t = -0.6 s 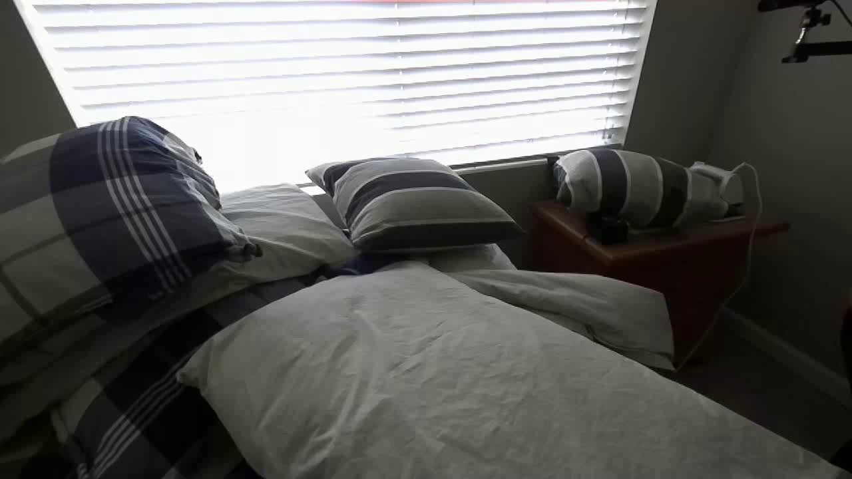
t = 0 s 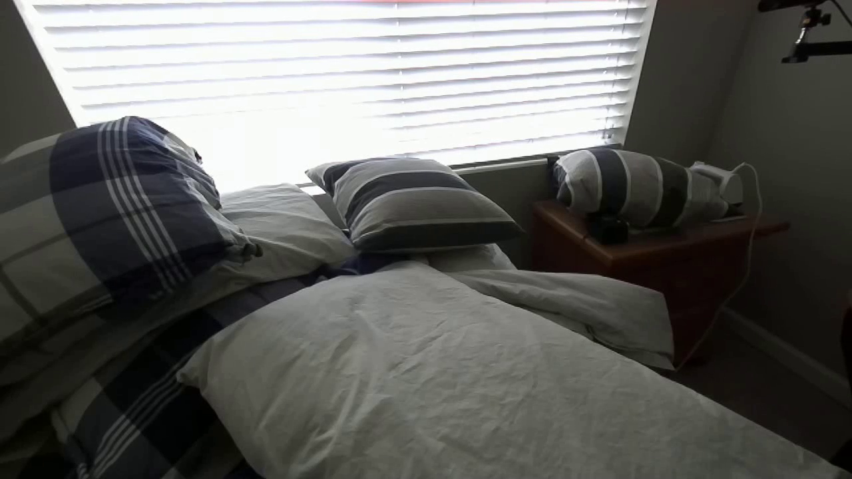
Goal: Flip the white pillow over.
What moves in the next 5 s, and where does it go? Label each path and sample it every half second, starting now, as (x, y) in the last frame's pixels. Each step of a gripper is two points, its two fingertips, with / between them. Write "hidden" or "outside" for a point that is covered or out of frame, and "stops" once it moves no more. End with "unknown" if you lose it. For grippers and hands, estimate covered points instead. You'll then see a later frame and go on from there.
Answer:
gripper: outside outside (557, 58)/(560, 48) (496, 170)/(477, 160) (498, 235)/(476, 229) (494, 236)/(472, 230) (500, 261)/(476, 256) (501, 285)/(477, 276) (495, 296)/(472, 285) (490, 313)/(470, 302) (481, 304)/(473, 299)

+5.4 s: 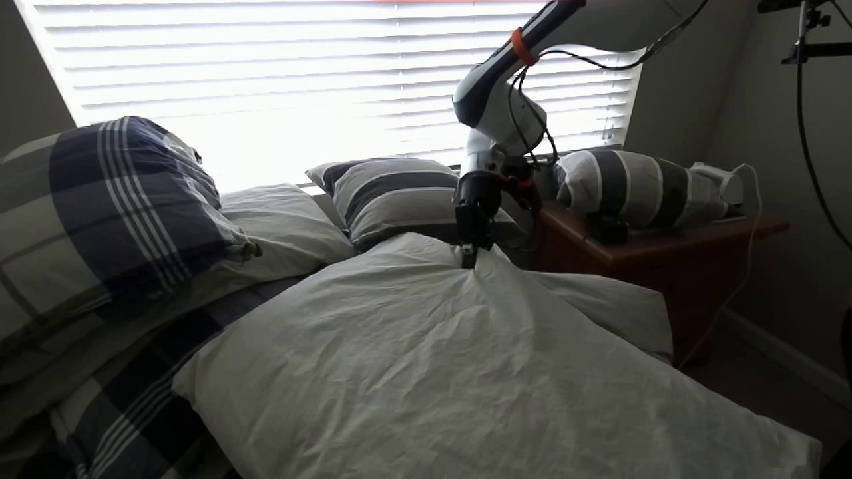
white pillow: (463, 386) (466, 352) (466, 275) (473, 183) (474, 173) (509, 166) (514, 178) (510, 194) (506, 211) (467, 241) (421, 273)
gripper: (473, 275)/(471, 273) (454, 207)/(452, 205) (435, 104)/(431, 101) outside outside outside outside (469, 25)/(464, 28) (379, 59)/(370, 62) (376, 52)/(334, 51) (471, 3)/outside

